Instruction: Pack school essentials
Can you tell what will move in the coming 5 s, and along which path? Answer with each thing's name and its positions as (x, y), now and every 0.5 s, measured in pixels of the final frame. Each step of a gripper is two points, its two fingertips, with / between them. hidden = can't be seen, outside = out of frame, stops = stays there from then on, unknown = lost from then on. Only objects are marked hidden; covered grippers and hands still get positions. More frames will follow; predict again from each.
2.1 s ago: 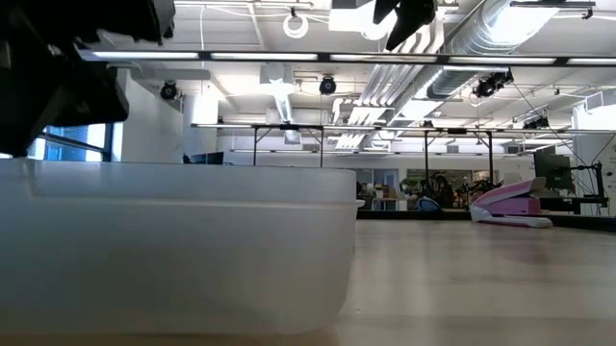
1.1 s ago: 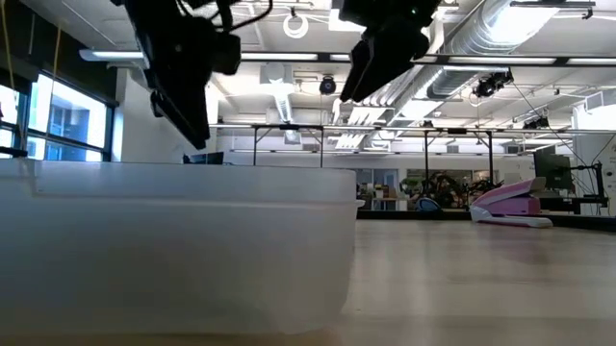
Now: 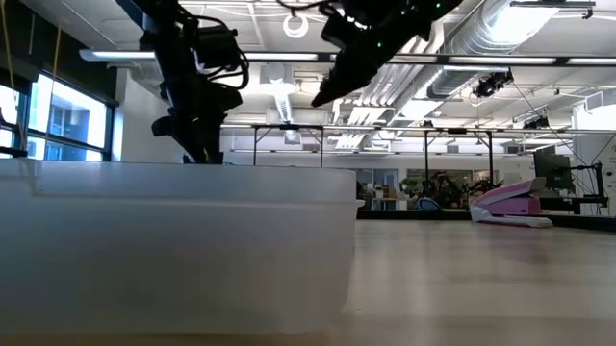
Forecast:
yellow and green crayon box: hidden hidden hidden hidden hidden (320, 210) (330, 193) (339, 186) (335, 150) (276, 79) (234, 67)
robot's left gripper: (205, 163)/(215, 160) (211, 161)/(222, 158) (215, 160)/(224, 155) (215, 160)/(223, 155) (216, 160)/(224, 155) (216, 160)/(224, 155) (200, 161)/(205, 154) (194, 161)/(197, 153) (189, 160)/(187, 153) (195, 163)/(192, 162) (199, 162)/(199, 160)
robot's right gripper: (313, 102)/(312, 104) (315, 118)/(305, 121) (326, 124)/(306, 124) (340, 157)/(315, 150) (346, 202)/(320, 192) (340, 199)/(326, 193) (342, 185)/(334, 184) (340, 173)/(335, 177) (330, 137)/(330, 150) (277, 55)/(280, 82) (234, 30)/(240, 68)

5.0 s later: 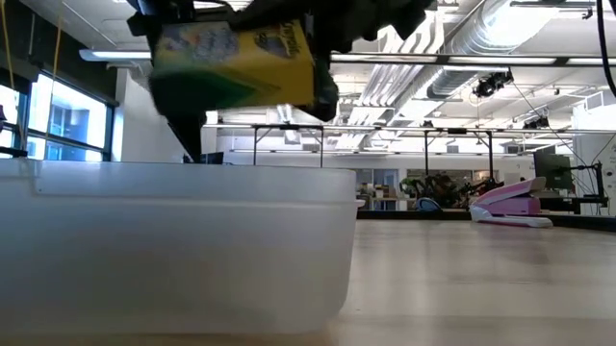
yellow and green crayon box: (234, 67) (149, 37) (91, 88) (94, 109) (96, 123) (92, 113) (85, 196) (82, 238) stops
translucent pencil case with teal lid: (159, 247) (159, 247) (159, 247) (151, 250) (144, 253) stops
robot's left gripper: (199, 162)/(199, 160) (197, 160)/(201, 156) (185, 159)/(187, 154) (176, 159)/(177, 155) (176, 159)/(177, 155) (176, 159)/(177, 155) (175, 159)/(177, 155) (129, 156)/(126, 153) (117, 117)/(113, 109) (85, 87)/(73, 71) outside
robot's right gripper: (234, 30)/(240, 68) outside/(183, 45) (84, 15)/(112, 82) (76, 62)/(109, 130) (74, 44)/(107, 118) outside/(93, 76) outside/(125, 93) (172, 54)/(205, 110) (232, 48)/(254, 69) (280, 91)/(292, 96) (293, 136)/(296, 147)

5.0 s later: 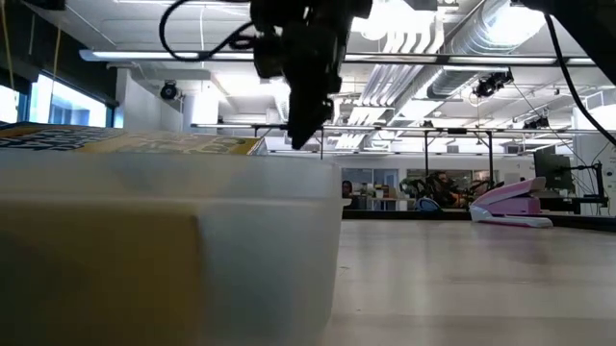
yellow and green crayon box: (82, 238) (82, 238) (82, 238) (82, 238) (82, 238) (85, 238) (101, 237) (125, 235) (149, 232) (204, 226) (261, 220)
translucent pencil case with teal lid: (144, 253) (144, 253) (144, 253) (144, 253) (144, 253) (144, 253) (154, 251) (167, 245) (180, 240) (199, 230) (225, 211)
robot's left gripper: outside outside outside outside outside outside outside outside outside outside (33, 305)/(98, 270)
robot's right gripper: (293, 136)/(296, 147) (290, 178)/(294, 185) (273, 183)/(277, 189) (265, 197)/(270, 202) (271, 206)/(274, 215) (273, 189)/(275, 200) (276, 192)/(277, 201) (287, 192)/(287, 203) (286, 160)/(286, 173) (296, 142)/(295, 153) (307, 123)/(306, 135)

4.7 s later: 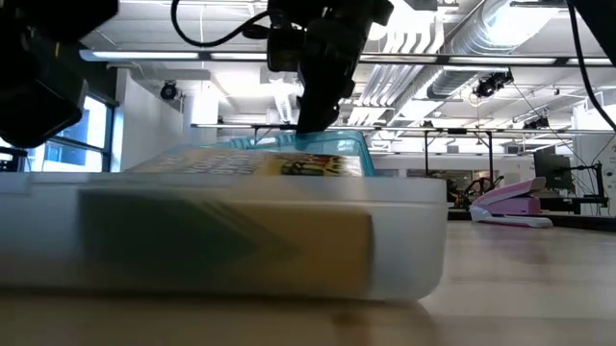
yellow and green crayon box: (229, 224) (277, 218) (295, 216) (310, 215) (326, 213) (327, 213) (327, 213) (327, 213) (327, 213) (320, 214) (313, 214)
translucent pencil case with teal lid: (207, 226) (234, 203) (249, 202) (264, 202) (278, 202) (279, 202) (279, 202) (279, 202) (279, 204) (276, 204) (272, 204)
small pink eraser: hidden (62, 255) (108, 248) (157, 240) (207, 233) (210, 233) (210, 233) (209, 233) (208, 233) (202, 232) (197, 232)
robot's left gripper: outside/(36, 281) (67, 297)/(126, 264) (129, 281)/(178, 255) (179, 259)/(219, 235) (101, 271)/(150, 239) (157, 138)/(183, 113) (212, 110)/(213, 109) (213, 123)/(213, 123) (209, 174)/(209, 174) (205, 188)/(205, 188) (202, 190)/(202, 190)
robot's right gripper: (299, 137)/(298, 149) (308, 109)/(306, 123) (316, 90)/(313, 107) (323, 94)/(320, 109) (324, 99)/(323, 114) (324, 132)/(330, 143) (337, 141)/(337, 141) (338, 158)/(339, 158) (343, 168)/(343, 168) (338, 181)/(339, 181) (338, 180)/(338, 180)

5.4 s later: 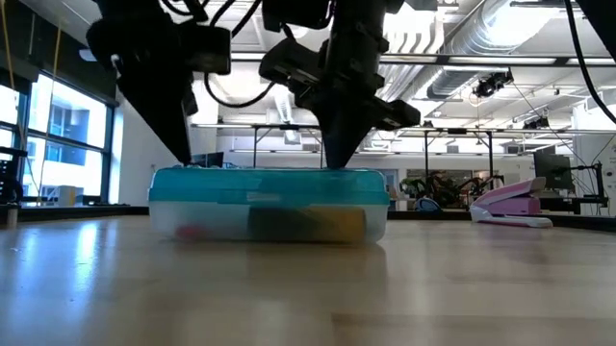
robot's left gripper: (196, 170)/(196, 170) (181, 89)/(181, 89) (166, 10)/(166, 10) (132, 17)/(132, 17) (135, 28)/(135, 28) (138, 36)/(138, 36) stops
robot's right gripper: (336, 175)/(336, 175) (323, 105)/(323, 105) outside outside outside outside (461, 58)/(461, 58) (477, 94)/(477, 94) (483, 113)/(483, 113) stops

